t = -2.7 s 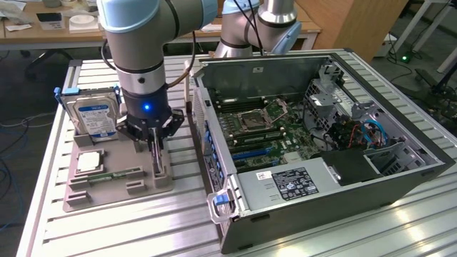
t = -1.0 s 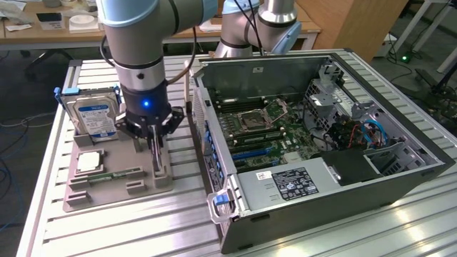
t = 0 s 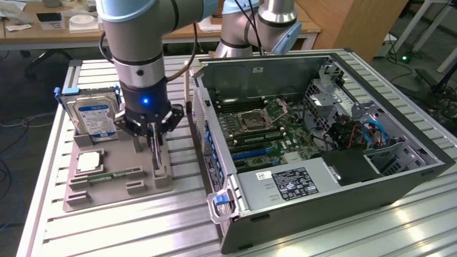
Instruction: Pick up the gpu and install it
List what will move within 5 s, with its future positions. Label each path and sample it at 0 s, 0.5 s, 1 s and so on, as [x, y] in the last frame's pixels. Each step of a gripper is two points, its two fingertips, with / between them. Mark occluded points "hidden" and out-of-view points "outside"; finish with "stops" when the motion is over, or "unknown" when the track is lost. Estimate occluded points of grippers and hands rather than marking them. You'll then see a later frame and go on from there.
graphics card: [155, 142] [155, 141] [155, 140] [154, 139] [154, 138] [154, 136] [154, 135] [154, 134] [153, 133] stops
gripper: [159, 143]/[151, 145] [159, 143]/[151, 144] [159, 141]/[150, 143] [159, 140]/[150, 141] [159, 139]/[150, 140] [159, 138]/[150, 139] [158, 137]/[149, 138] [158, 136]/[149, 137] [158, 135]/[149, 136] stops

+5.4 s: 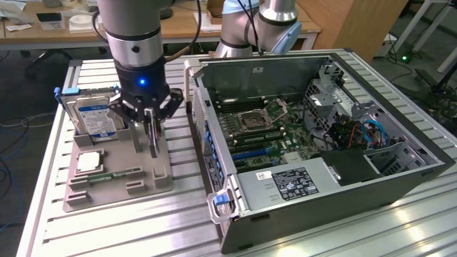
graphics card: [153, 129] [153, 128] [152, 126] [152, 124] [151, 123] [151, 122] [151, 120] [150, 117] [150, 115] [149, 112] [149, 110]
gripper: [158, 131]/[148, 132] [157, 129]/[148, 130] [157, 127]/[148, 128] [157, 125]/[147, 126] [157, 124]/[147, 125] [156, 122]/[147, 123] [156, 120]/[146, 121] [155, 118]/[146, 119] [155, 116]/[145, 117] [155, 113]/[145, 114] [154, 112]/[145, 113]

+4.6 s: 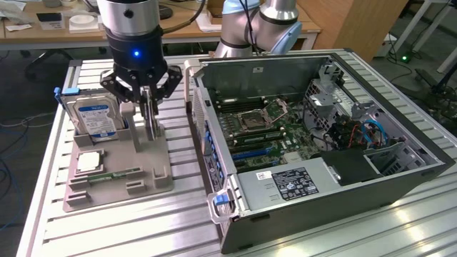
graphics card: [149, 111] [149, 109] [149, 108] [149, 105] [148, 102] [148, 100] [147, 99] [147, 96] [146, 94] [146, 92] [145, 90]
gripper: [155, 113]/[145, 114] [154, 111]/[144, 112] [154, 109]/[144, 110] [154, 107]/[144, 108] [153, 105]/[143, 106] [153, 103]/[143, 104] [153, 101]/[142, 102] [152, 99]/[142, 100] [152, 97]/[142, 98] [152, 95]/[141, 96] [152, 94]/[141, 95]

